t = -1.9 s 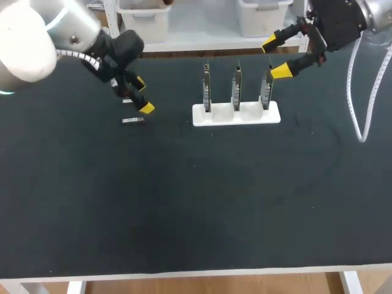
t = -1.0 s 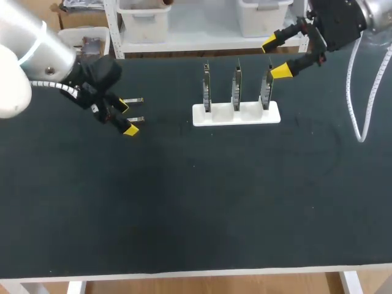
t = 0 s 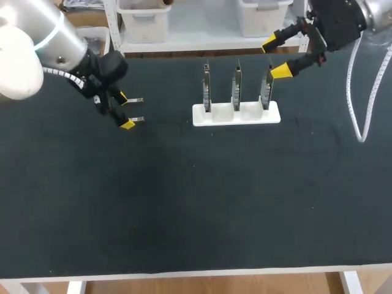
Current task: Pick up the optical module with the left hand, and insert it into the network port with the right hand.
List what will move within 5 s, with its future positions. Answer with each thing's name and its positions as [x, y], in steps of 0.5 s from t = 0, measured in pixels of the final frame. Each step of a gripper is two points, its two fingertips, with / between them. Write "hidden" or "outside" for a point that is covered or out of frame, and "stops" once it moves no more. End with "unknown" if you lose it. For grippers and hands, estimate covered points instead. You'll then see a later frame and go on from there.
robot's left gripper: [125, 103]/[130, 125] [127, 106]/[132, 127] [136, 99]/[138, 123] [131, 108]/[135, 129] [131, 113]/[135, 133] [128, 111]/[132, 132] [131, 114]/[135, 134] [131, 111]/[135, 131] [131, 111]/[134, 132] [129, 112]/[133, 133] [127, 112]/[131, 133]

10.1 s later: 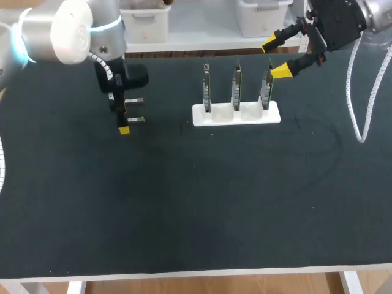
silver optical module: [134, 120] [134, 120] [134, 120] [137, 112] [140, 98] [139, 97] [137, 99] [137, 99] [138, 89] [139, 71] [141, 72]
robot's left gripper: [123, 113]/[125, 131] [123, 114]/[125, 129] [124, 121]/[124, 123] [127, 116]/[127, 118] [133, 98]/[133, 101] [129, 102]/[128, 105] [127, 104]/[128, 107] [127, 104]/[127, 107] [130, 95]/[130, 98] [130, 75]/[130, 79] [132, 78]/[132, 81]

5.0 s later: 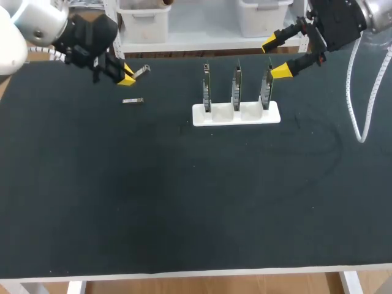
silver optical module: [141, 72] [157, 59] [157, 61] [160, 58] [175, 49] [187, 55] [199, 60] [199, 60] [211, 43] [233, 47] [240, 47]
robot's left gripper: [132, 78]/[132, 81] [151, 66]/[151, 70] [150, 66]/[150, 70] [150, 66]/[150, 70] [175, 53]/[175, 57] [189, 61]/[189, 65] [194, 67]/[194, 70] [195, 67]/[195, 71] [207, 51]/[206, 55] [229, 55]/[229, 59] [238, 54]/[239, 58]

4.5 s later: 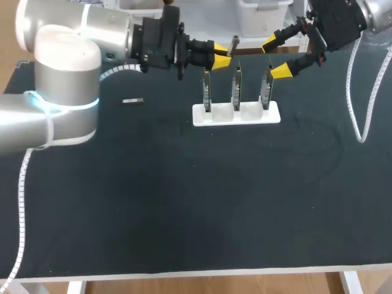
silver optical module: [233, 47] [240, 47] [247, 47] [253, 47] [254, 47] [255, 50] [255, 50] [257, 49] [259, 48] stops
robot's left gripper: [229, 55]/[229, 59] [238, 54]/[239, 58] [242, 57]/[243, 61] [250, 55]/[250, 59] [250, 53]/[250, 57] [252, 59]/[252, 63] [250, 56]/[250, 60] [252, 55]/[252, 60] [256, 55]/[256, 59] stops
robot's right gripper: [272, 73]/[264, 49] [272, 73]/[264, 49] [272, 73]/[264, 49] [272, 73]/[264, 49] [272, 73]/[264, 49] [272, 73]/[264, 49] [272, 73]/[264, 49] [272, 73]/[264, 49] [272, 73]/[264, 49] [272, 73]/[264, 49] [272, 66]/[263, 40]

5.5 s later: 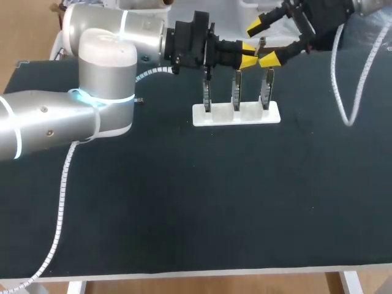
robot's left gripper: [256, 54]/[256, 58] [256, 54]/[256, 58] [256, 54]/[256, 58] [256, 54]/[256, 58] [256, 54]/[256, 58] [256, 54]/[256, 58] [256, 54]/[256, 59] [256, 43]/[256, 69] [256, 41]/[256, 72] [247, 46]/[247, 77] [240, 45]/[241, 76]
robot's right gripper: [260, 62]/[248, 34] [255, 57]/[243, 31] [259, 57]/[247, 31] [262, 59]/[251, 33] [262, 59]/[251, 33] [258, 51]/[254, 41] [257, 47]/[255, 43] stops

